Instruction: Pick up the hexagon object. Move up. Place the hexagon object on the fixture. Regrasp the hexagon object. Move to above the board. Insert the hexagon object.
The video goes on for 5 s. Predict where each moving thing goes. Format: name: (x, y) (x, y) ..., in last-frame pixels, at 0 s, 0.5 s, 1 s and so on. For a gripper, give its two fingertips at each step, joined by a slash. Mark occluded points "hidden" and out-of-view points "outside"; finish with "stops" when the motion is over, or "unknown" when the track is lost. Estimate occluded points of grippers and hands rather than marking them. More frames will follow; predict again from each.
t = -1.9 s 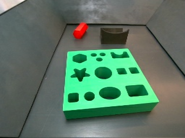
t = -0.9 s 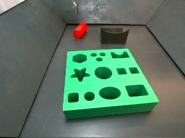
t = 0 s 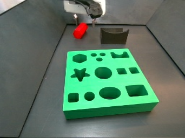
red hexagonal peg: (81, 31) (81, 31) (80, 31) (79, 30) (79, 29) (79, 25) (78, 17) (78, 9) (79, 5) (81, 0) (90, 1)
gripper: (93, 27)/(79, 25) (91, 31)/(77, 28) (87, 33)/(79, 31) (85, 32)/(79, 31) (85, 33)/(79, 31) (85, 27)/(79, 26) (85, 21)/(79, 20) (85, 12)/(79, 11) (85, 2)/(78, 1) (88, 0)/outside (95, 3)/(86, 3)

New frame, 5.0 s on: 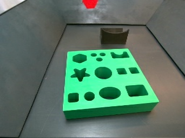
red hexagonal peg: (90, 1) (100, 3) (107, 1) (108, 0) (112, 0) (115, 2) (115, 13) (115, 25) (115, 28) stops
gripper: (95, 3)/(86, 3) (103, 5)/(94, 5) (110, 5)/(101, 5) (112, 2)/(104, 2) (117, 2)/(109, 1) (119, 8)/(111, 8) (118, 22)/(110, 22) (117, 34)/(110, 34) (122, 35)/(106, 35) (124, 25)/(107, 24) (127, 14)/(109, 13)

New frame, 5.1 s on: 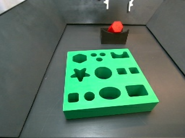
red hexagonal peg: (115, 29) (115, 29) (115, 29) (115, 29) (115, 29) (115, 29) (115, 29) (115, 29) (115, 29) (114, 28) (116, 18)
gripper: (128, 13)/(109, 12) (133, 1)/outside (132, 2)/outside (131, 1)/outside outside outside outside (125, 13)/(106, 13) (123, 25)/(105, 26) (118, 31)/(110, 31) (121, 19)/(113, 19)

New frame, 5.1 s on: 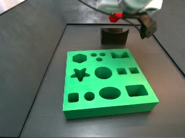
red hexagonal peg: (117, 15) (118, 3) hidden hidden hidden hidden (95, 0) (93, 0) (97, 3) (97, 16) (94, 24)
gripper: (122, 16)/(113, 16) (124, 1)/outside outside outside outside outside outside outside outside (105, 12)/(92, 9) (100, 25)/(88, 22)

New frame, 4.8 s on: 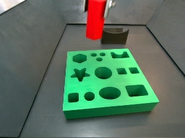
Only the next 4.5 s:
red hexagonal peg: (96, 18) (90, 31) (87, 37) (83, 41) (81, 43) (80, 44) (80, 44) (80, 45) (79, 47) (78, 49)
gripper: (103, 17)/(90, 14) (97, 30)/(85, 28) (93, 36)/(82, 33) (89, 40)/(78, 37) (87, 43)/(76, 40) (86, 43)/(75, 40) (85, 45)/(74, 41) (86, 44)/(75, 41) (84, 45)/(73, 42) (83, 50)/(73, 47)

